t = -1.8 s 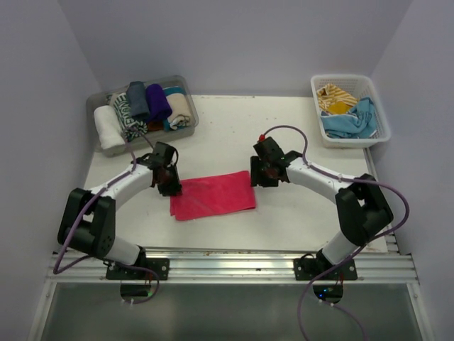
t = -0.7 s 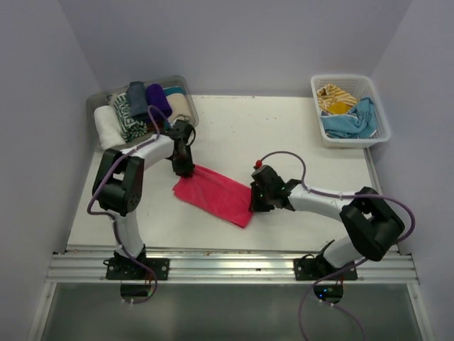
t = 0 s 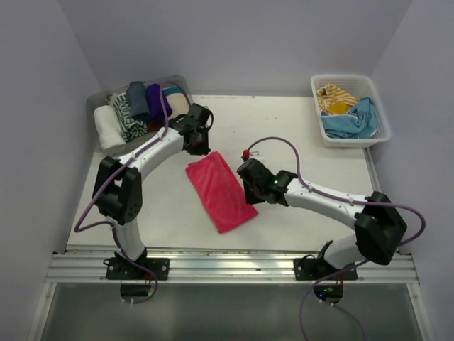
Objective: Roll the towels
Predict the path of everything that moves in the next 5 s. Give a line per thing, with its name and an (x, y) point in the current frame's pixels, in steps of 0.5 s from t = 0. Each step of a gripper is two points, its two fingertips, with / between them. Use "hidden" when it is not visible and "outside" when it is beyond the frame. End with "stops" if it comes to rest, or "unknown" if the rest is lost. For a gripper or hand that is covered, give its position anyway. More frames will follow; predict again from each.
pink towel: (221, 192) (222, 191) (227, 183) (227, 183) (227, 183) (227, 183) (227, 183) (227, 183) (227, 184) (227, 182) (227, 176)
robot's left gripper: (203, 154)/(206, 154) (200, 175)/(200, 175) (212, 160)/(212, 160) (200, 160)/(204, 160) (197, 210)/(206, 209) (206, 214)/(213, 213) (210, 215)/(211, 215) (208, 218)/(213, 217) (210, 219)/(216, 218) (213, 215)/(213, 215) (215, 201)/(215, 201)
robot's right gripper: (247, 198)/(250, 197) (225, 183)/(226, 183) (237, 181)/(238, 181) (239, 200)/(246, 197) (245, 214)/(254, 211) (246, 215)/(253, 213) (246, 215)/(251, 214) (247, 216)/(251, 215) (248, 216)/(250, 215) (251, 213)/(252, 213) (248, 198)/(249, 197)

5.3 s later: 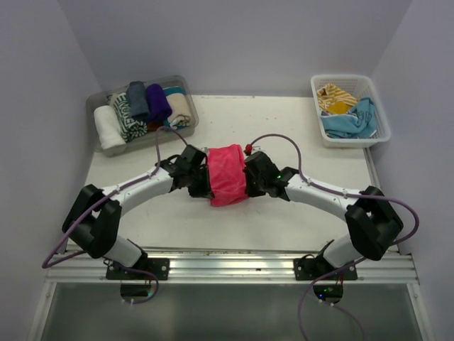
pink towel: (226, 175) (226, 173) (226, 172) (226, 172) (226, 171) (227, 170) (227, 170) (228, 173) (233, 183) stops
robot's left gripper: (213, 196)/(213, 196) (211, 187)/(212, 187) (204, 174)/(208, 173) (205, 188)/(213, 187) (215, 182)/(218, 181) (211, 177)/(220, 176) (215, 177)/(218, 177) (215, 182)/(217, 181) (216, 177)/(218, 177) (207, 154)/(212, 154) (180, 159)/(186, 158)
robot's right gripper: (247, 191)/(248, 191) (241, 181)/(242, 181) (240, 175)/(247, 174) (237, 180)/(240, 179) (233, 178)/(236, 177) (234, 174)/(237, 173) (233, 170)/(236, 169) (238, 176)/(241, 175) (230, 199)/(233, 198) (219, 191)/(230, 186) (214, 203)/(224, 194)

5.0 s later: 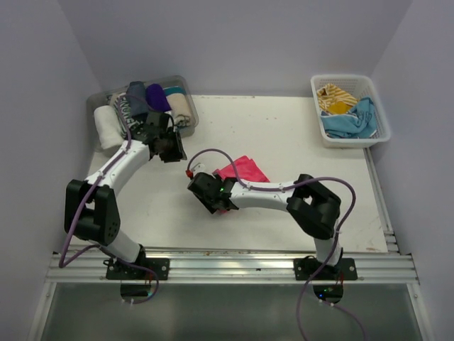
robot's left gripper: (180, 160)/(186, 158) (179, 179)/(194, 175) (199, 186)/(215, 181) (209, 189)/(212, 189) (209, 189)/(209, 189) (208, 189)/(208, 189) (202, 187)/(214, 181) (210, 182)/(212, 181) (218, 181)/(220, 180) (226, 180)/(227, 180) (227, 180)/(228, 180)
robot's right gripper: (214, 203)/(224, 194) (219, 198)/(220, 197) (215, 201)/(217, 200) (217, 201)/(218, 201) (213, 206)/(226, 195) (213, 204)/(219, 198) (222, 199)/(223, 199) (224, 192)/(224, 191) (224, 193)/(224, 193) (228, 193)/(233, 193) (223, 194)/(233, 187)

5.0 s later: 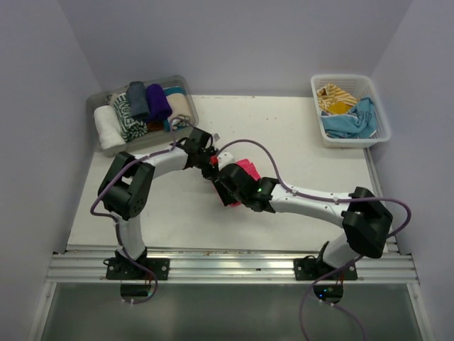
robot's left gripper: (227, 180)/(228, 180) (228, 180)/(229, 180) (226, 179)/(236, 175) (207, 169)/(224, 163) (211, 184)/(226, 179) (219, 185)/(223, 183) (217, 185)/(221, 183) (216, 185)/(221, 183) (210, 180)/(225, 173) (211, 179)/(228, 172) (221, 185)/(237, 178)
robot's right gripper: (222, 194)/(232, 187) (225, 200)/(233, 192) (231, 195)/(232, 195) (231, 194)/(231, 194) (228, 197)/(228, 197) (226, 197)/(231, 198) (218, 193)/(230, 186) (222, 204)/(228, 198) (231, 202)/(232, 201) (235, 197)/(235, 197) (242, 196)/(243, 196)

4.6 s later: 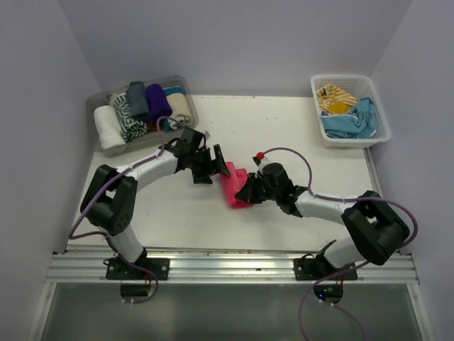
pink towel: (237, 185) (238, 185) (239, 184) (236, 184) (229, 185) (228, 186) (228, 186) (227, 185) (226, 185) (224, 187) (218, 183)
robot's left gripper: (213, 182)/(230, 175) (223, 184)/(239, 178) (235, 181)/(245, 177) (234, 180)/(238, 179) (224, 182)/(228, 181) (221, 183)/(229, 180) (221, 183)/(229, 181) (221, 183)/(228, 181) (215, 185)/(232, 180) (217, 189)/(231, 184) (219, 185)/(223, 184)
robot's right gripper: (236, 196)/(237, 196) (244, 196)/(244, 196) (244, 197)/(244, 197) (245, 190)/(254, 192) (223, 203)/(240, 193) (236, 202)/(237, 201) (227, 200)/(248, 190) (221, 198)/(234, 191) (228, 193)/(231, 192) (224, 195)/(226, 194) (216, 195)/(228, 195)

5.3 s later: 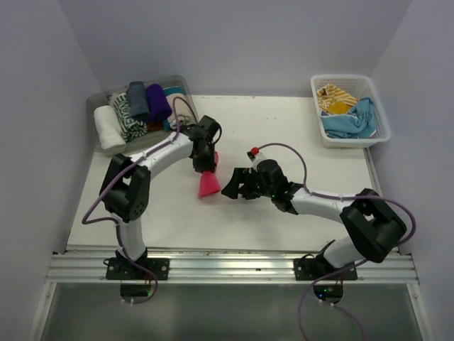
pink towel: (209, 175) (183, 148) (152, 117) (136, 113) (131, 117) (133, 119) (145, 119) (164, 120) (173, 118) (170, 125) (165, 132)
clear plastic bin of rolled towels: (143, 116) (143, 116) (143, 116) (143, 116) (143, 116) (143, 117) (146, 126) (142, 141) (137, 153) (134, 159) (135, 160)
robot's left gripper: (207, 173)/(212, 173) (180, 145)/(185, 145) (150, 113)/(155, 112) (132, 113)/(138, 111) (126, 113)/(132, 112) (127, 116)/(133, 115) (141, 117)/(146, 115) (170, 116)/(175, 114) (176, 115)/(180, 114) (168, 126)/(173, 124) (162, 134)/(166, 132)
robot's right gripper: (222, 192)/(237, 191) (227, 189)/(243, 188) (215, 172)/(231, 172) (188, 132)/(204, 133) (190, 124)/(203, 128) (195, 124)/(195, 125) (199, 134)/(199, 134) (197, 150)/(197, 150) (196, 157)/(197, 157) (195, 162)/(196, 162) (198, 163)/(199, 163)

